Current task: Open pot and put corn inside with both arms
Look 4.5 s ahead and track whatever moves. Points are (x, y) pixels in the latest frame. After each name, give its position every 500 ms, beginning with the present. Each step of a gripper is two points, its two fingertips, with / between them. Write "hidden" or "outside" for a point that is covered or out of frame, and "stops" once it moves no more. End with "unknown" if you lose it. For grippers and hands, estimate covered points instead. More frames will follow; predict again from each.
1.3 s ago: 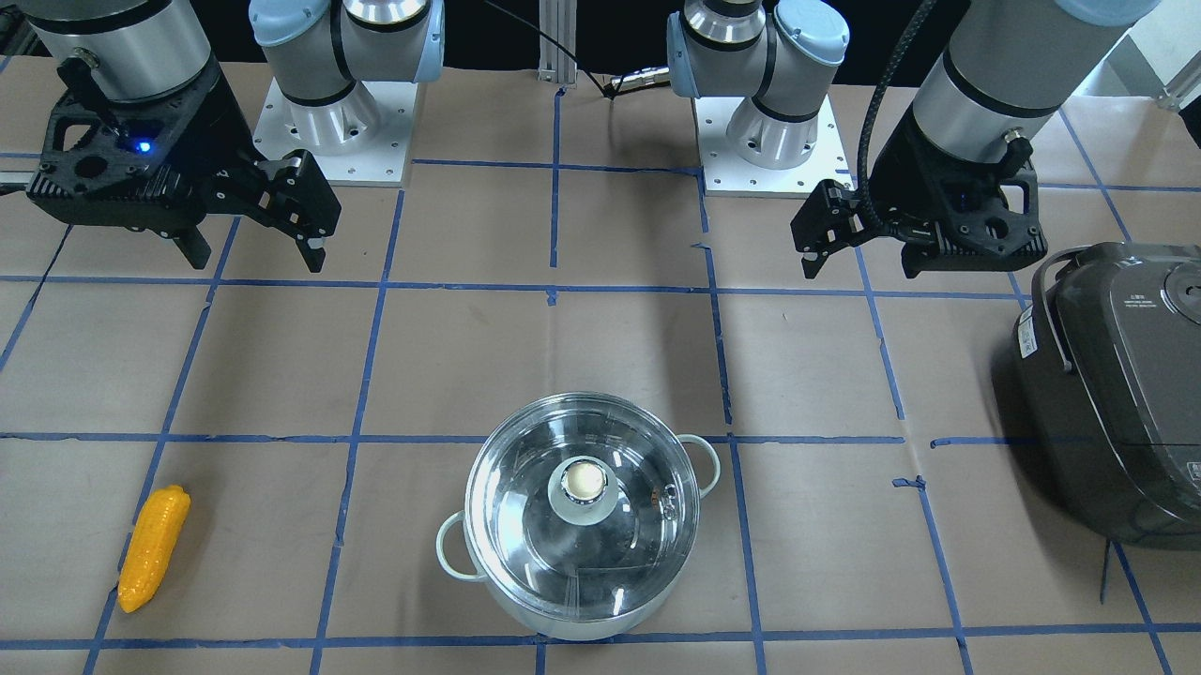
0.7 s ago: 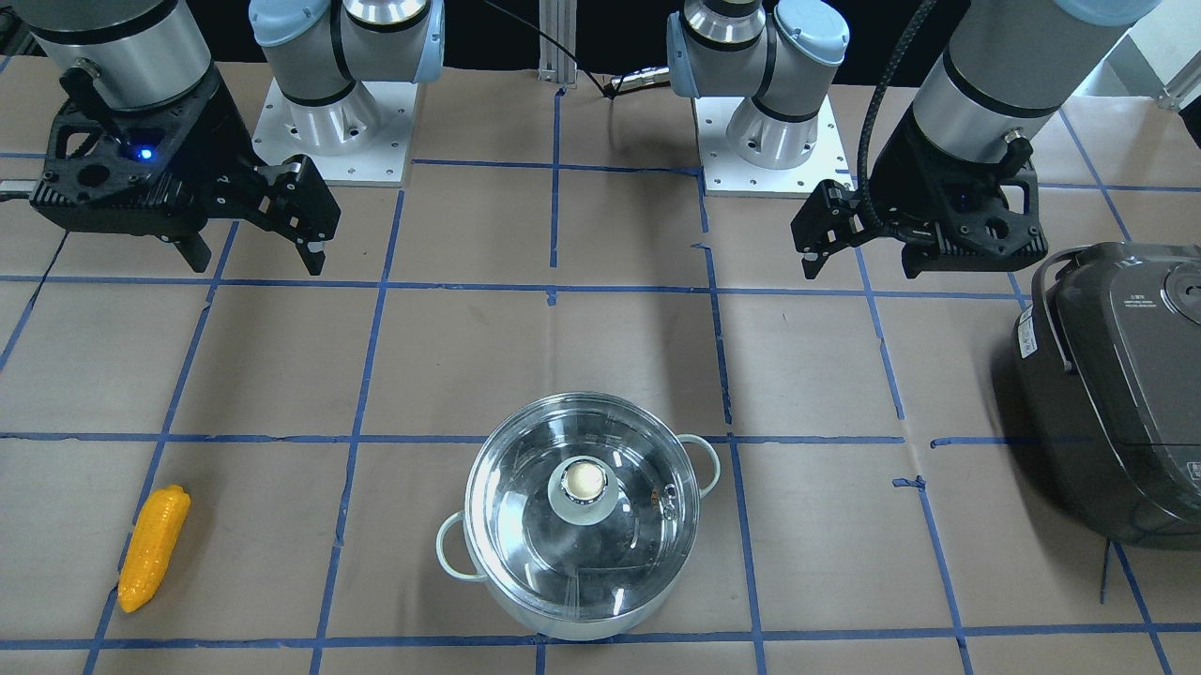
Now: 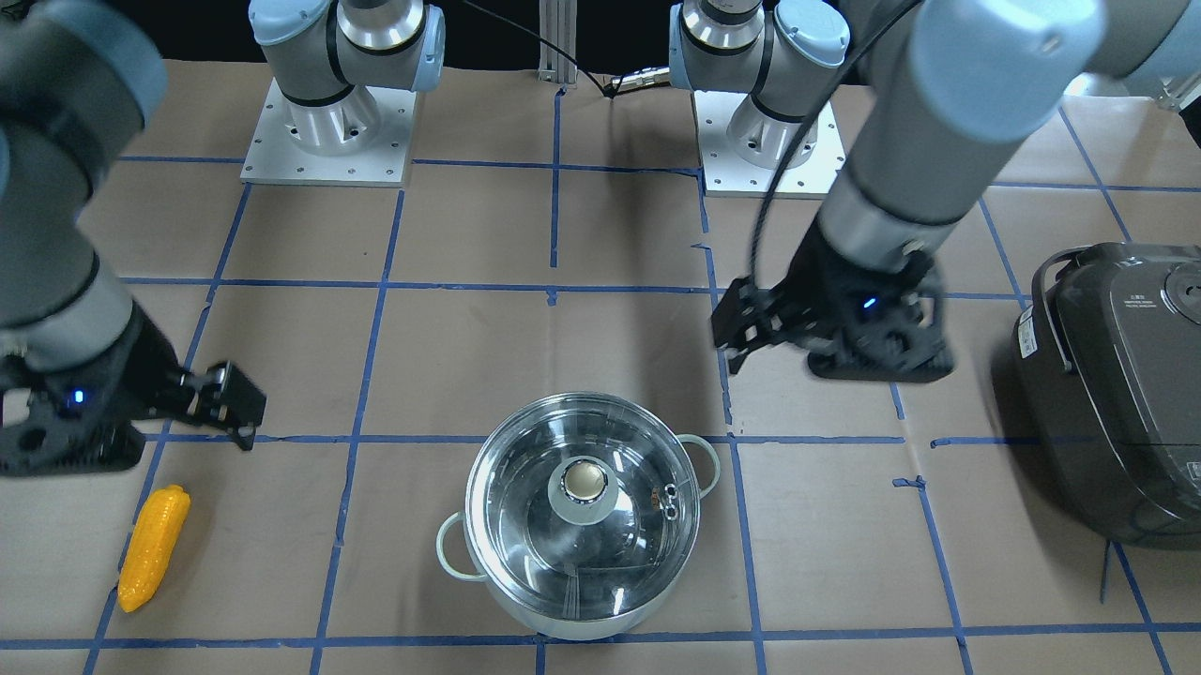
yellow corn cob: (152, 546) (155, 546) (158, 546) (144, 536) (215, 529) (386, 530) (513, 533) (582, 538) stops
glass pot lid with knob: (582, 502) (582, 502) (582, 502) (579, 504) (647, 505) (793, 506) (880, 512) (893, 525) (858, 531) (822, 538)
robot's left gripper: (829, 371)/(733, 368) (690, 472)/(596, 467) (630, 485)/(541, 482) (622, 484)/(538, 480) (604, 481)/(557, 478) (729, 460)/(677, 458) (977, 476)/(930, 480) (923, 503)/(885, 505) (843, 517)/(806, 517) (913, 482)/(835, 484)
robot's right gripper: (246, 446)/(146, 452) (195, 537)/(117, 534) (196, 541)/(138, 537) (184, 536)/(154, 534) (191, 502)/(155, 501) (372, 488)/(333, 491) (571, 511)/(536, 515) (601, 517)/(568, 521) (616, 501)/(540, 510) (541, 433)/(452, 437)

